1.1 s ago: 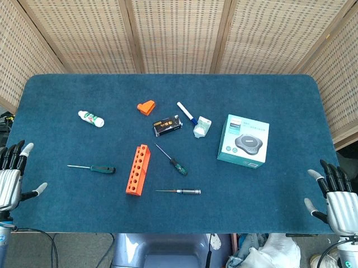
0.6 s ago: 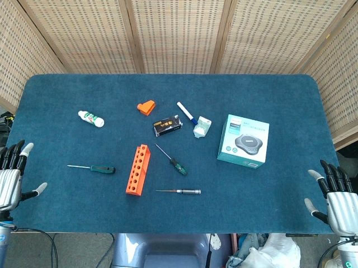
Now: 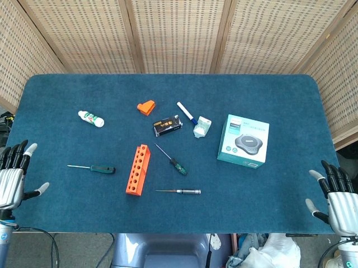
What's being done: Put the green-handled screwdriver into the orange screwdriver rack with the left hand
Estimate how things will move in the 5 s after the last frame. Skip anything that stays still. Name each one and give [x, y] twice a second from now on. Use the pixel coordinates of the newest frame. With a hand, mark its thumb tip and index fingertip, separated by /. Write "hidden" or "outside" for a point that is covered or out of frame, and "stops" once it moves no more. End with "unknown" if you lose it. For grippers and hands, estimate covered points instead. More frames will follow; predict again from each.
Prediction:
green-handled screwdriver: [95, 169] [95, 169] [95, 169] [95, 169] [95, 169] [95, 169] [95, 169] [101, 163] [109, 153] [119, 149] [135, 152]
left robot hand: [48, 183]/[36, 145] [59, 178]/[55, 148] [80, 177]/[82, 154] [94, 174]/[97, 156] [102, 176]/[105, 161] [104, 176]/[107, 162] [105, 174]/[106, 164] [107, 167]/[106, 158] [112, 157]/[108, 148] [122, 154]/[117, 144] [137, 157]/[132, 146]
right robot hand: [307, 200]/[310, 171] [308, 199]/[312, 171] [310, 199]/[314, 171] [312, 198]/[316, 170] stops

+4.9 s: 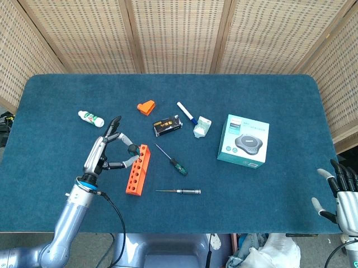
green-handled screwdriver: [135, 151] [133, 155] [133, 156] [133, 156] [134, 160] [135, 165] [135, 167] [135, 169] [136, 167] stops
left robot hand: [138, 156]/[132, 145] [136, 160]/[129, 148] [136, 161]/[130, 149] [136, 161]/[129, 149] [136, 164]/[130, 152] [137, 169]/[131, 158] [138, 170]/[132, 160] [137, 173]/[132, 162] [136, 171]/[134, 159] [134, 167]/[132, 147] [117, 156]/[113, 130]

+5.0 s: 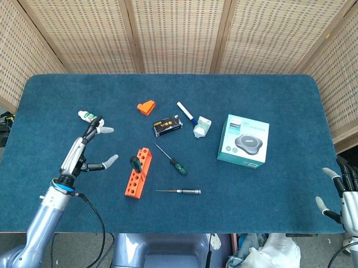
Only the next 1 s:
left robot hand: [117, 156]/[113, 130] [84, 170]/[80, 141] [61, 181]/[57, 152]

